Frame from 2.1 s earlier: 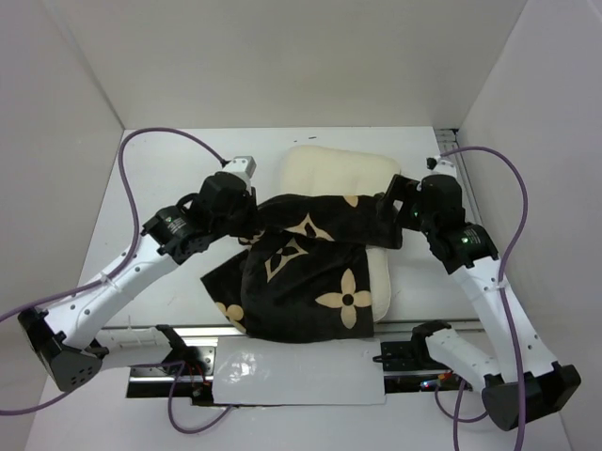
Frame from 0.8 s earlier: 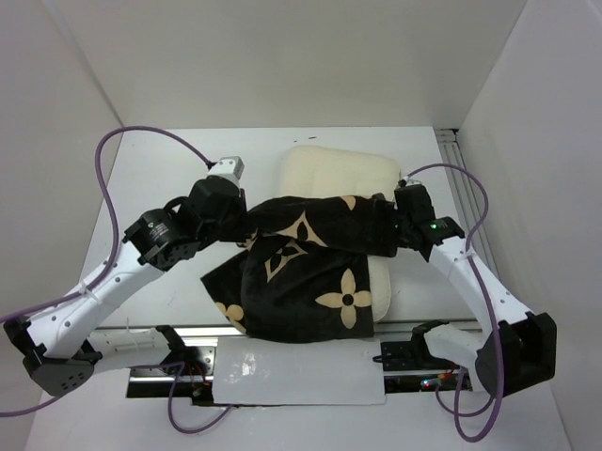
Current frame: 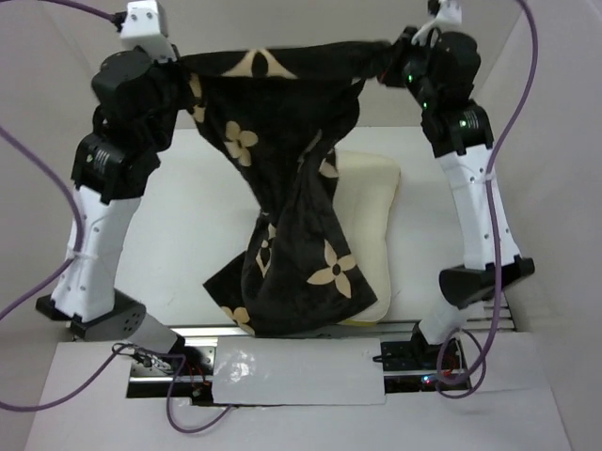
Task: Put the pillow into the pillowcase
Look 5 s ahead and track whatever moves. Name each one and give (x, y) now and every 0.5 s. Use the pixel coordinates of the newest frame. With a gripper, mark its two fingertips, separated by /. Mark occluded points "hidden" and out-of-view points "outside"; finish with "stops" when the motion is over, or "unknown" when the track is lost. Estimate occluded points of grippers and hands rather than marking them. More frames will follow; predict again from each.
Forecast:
black pillowcase with beige flowers: (285, 179) (250, 156) (258, 149) (247, 127) (211, 99) (262, 163) (317, 229) (324, 249) (329, 261) stops
robot's left gripper: (184, 66)/(184, 66) (63, 28)/(63, 28) (49, 17)/(49, 17) outside outside (229, 147)/(229, 147) (360, 280)/(360, 280) (401, 291)/(406, 329) (280, 200)/(313, 217) (201, 232)/(223, 223) (196, 268)/(214, 255)
robot's right gripper: (376, 54)/(376, 54) outside outside outside outside (386, 125)/(386, 125) (478, 179)/(480, 180) (468, 194)/(502, 218) (423, 211)/(456, 226) (356, 220)/(386, 220) (257, 211)/(274, 188)

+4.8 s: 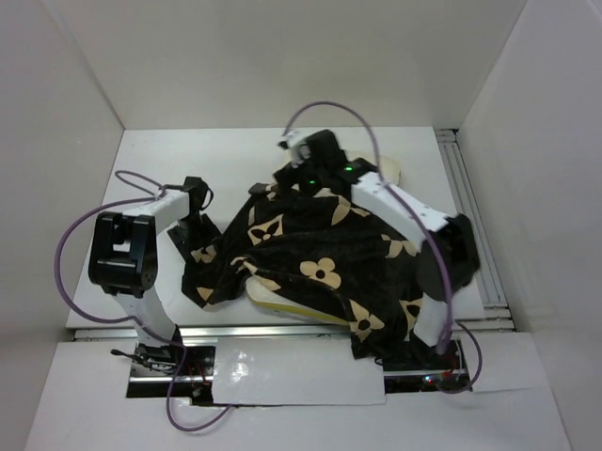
black pillowcase with beige flowers: (325, 261) (326, 261) (315, 244) (302, 214) (299, 212) (280, 212) (218, 159) (150, 165) (253, 184) (318, 246) (318, 248)
robot's left gripper: (196, 265)/(217, 253) (207, 258)/(207, 258) (178, 165)/(178, 165) (145, 117)/(145, 117) (139, 116)/(139, 116) (129, 102)/(129, 102) (27, 21)/(27, 21) outside (233, 4)/(233, 4) (365, 139)/(387, 149) (233, 119)/(264, 114)
robot's right gripper: (284, 200)/(306, 181) (259, 214)/(267, 203) (270, 145)/(270, 145) (288, 94)/(288, 94) (299, 95)/(299, 95) (255, 79)/(255, 79) (205, 11)/(205, 11) (180, 23)/(180, 23) (331, 102)/(331, 102) (400, 178)/(443, 191) (369, 138)/(404, 140)

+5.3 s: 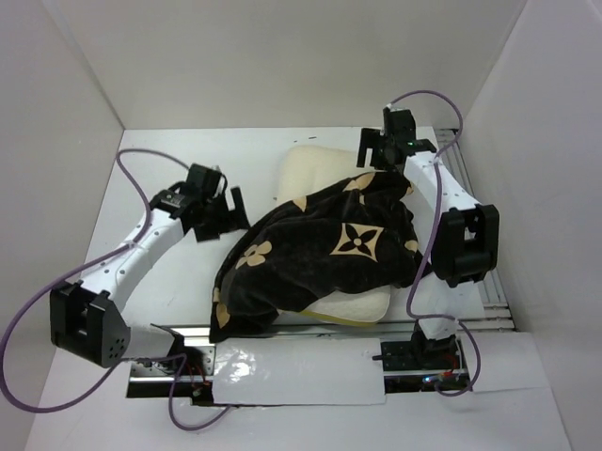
black pillowcase with beige flowers: (318, 250) (318, 250) (318, 250) (327, 245) (331, 242) (325, 219) (315, 184) (277, 134) (261, 191) (258, 237) (253, 231)
robot's left gripper: (220, 236)/(249, 227) (209, 300)/(232, 283) (215, 308)/(232, 293) (199, 286)/(223, 264) (205, 302)/(230, 283) (223, 287)/(223, 287) (170, 137)/(170, 137) outside outside (105, 103)/(105, 103) (122, 176)/(122, 176)
robot's right gripper: (360, 163)/(388, 166) (351, 178)/(379, 177) (359, 185)/(369, 185) (400, 168)/(400, 168) (416, 162)/(416, 162) (414, 160)/(414, 160) (449, 95)/(449, 95) outside (437, 24)/(437, 24) (302, 135)/(302, 135) (321, 130)/(321, 130)

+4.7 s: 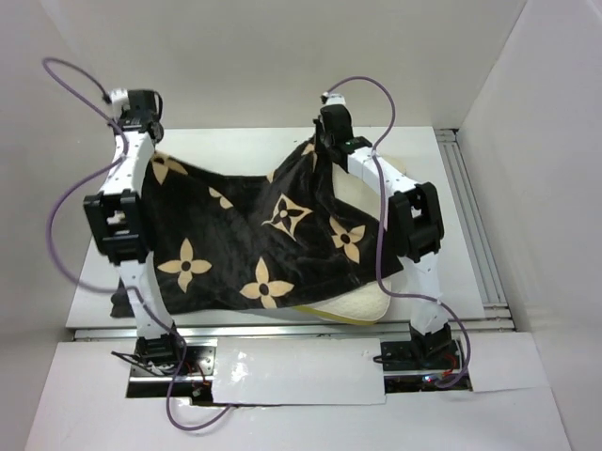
cream pillow with yellow trim: (332, 234) (332, 234) (332, 234) (332, 234) (341, 232) (369, 226) (418, 226) stops
black pillowcase with beige flowers: (254, 235) (252, 228) (252, 229) (252, 229) (255, 228) (260, 224) (225, 224) (219, 224) stops
robot's left gripper: (123, 150)/(123, 150) (116, 156)/(116, 156) (104, 157)/(127, 141) (141, 175)/(165, 156) (204, 247)/(228, 235) (190, 254)/(211, 236) (156, 230)/(176, 212) (133, 185)/(156, 165) (251, 216)/(279, 210) (285, 245)/(304, 244) (262, 246)/(274, 243)
robot's right gripper: (318, 142)/(318, 142) (320, 123)/(320, 123) (318, 141)/(345, 142) (387, 159)/(417, 170) (375, 197)/(382, 199) (424, 204)/(424, 204) (466, 183)/(483, 193) (369, 197)/(401, 194) (342, 261)/(375, 254) (349, 263)/(382, 260) (346, 275)/(378, 269)

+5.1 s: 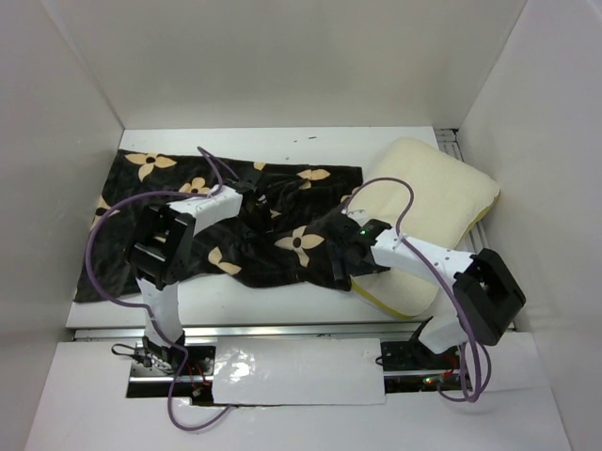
cream pillow with yellow trim: (420, 224) (420, 224) (420, 224) (418, 221) (403, 215) (389, 222) (400, 211) (409, 207) (401, 212) (399, 212) (395, 213)
robot's left gripper: (260, 245)/(271, 242) (244, 239)/(255, 235) (237, 236)/(247, 233) (245, 240)/(255, 238) (267, 255)/(267, 255) (267, 253)/(274, 252) (263, 223)/(290, 226) (269, 234)/(283, 237) (261, 221)/(275, 223) (255, 226)/(267, 228) (260, 223)/(260, 223)
robot's right gripper: (347, 275)/(378, 270) (346, 275)/(378, 272) (344, 272)/(377, 266) (365, 266)/(365, 266) (363, 216)/(365, 215) (340, 247)/(342, 247) (359, 234)/(360, 234) (368, 229)/(369, 229) (356, 237)/(358, 237) (355, 238)/(356, 238) (348, 241)/(350, 240)

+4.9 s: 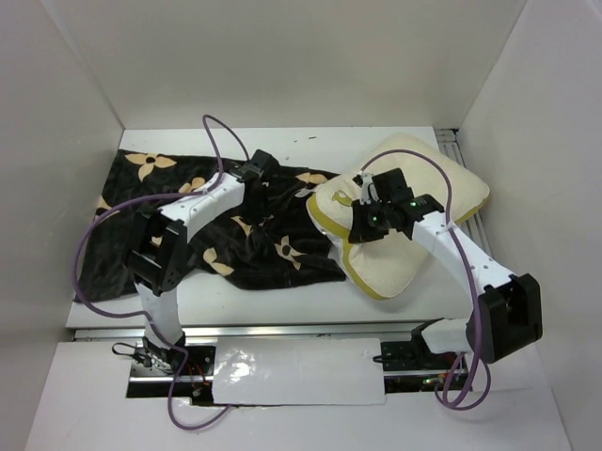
cream pillow with yellow trim: (397, 212) (387, 217) (368, 214) (364, 192) (347, 203) (343, 206) (335, 191) (330, 171) (331, 170) (339, 177) (347, 184)
black pillowcase with beige flowers: (211, 222) (209, 222) (197, 221) (196, 220) (194, 222) (190, 221) (187, 214) (186, 203) (189, 200) (194, 201) (200, 203)
robot's left gripper: (256, 223)/(257, 223) (262, 214)/(262, 214) (263, 207)/(263, 207) (267, 208)/(267, 208) (260, 208)/(260, 208) (243, 206)/(243, 206) (252, 223)/(252, 223) (262, 227)/(262, 227) (264, 227)/(264, 227) (282, 227)/(282, 227) (289, 228)/(289, 228)
robot's right gripper: (350, 240)/(351, 240) (336, 247)/(337, 247) (301, 236)/(302, 236) (298, 198)/(299, 197) (285, 235)/(286, 235) (286, 247)/(286, 246) (257, 188)/(258, 187) (246, 170)/(247, 170) (263, 145)/(264, 146) (272, 132)/(273, 132) (271, 184)/(272, 184)

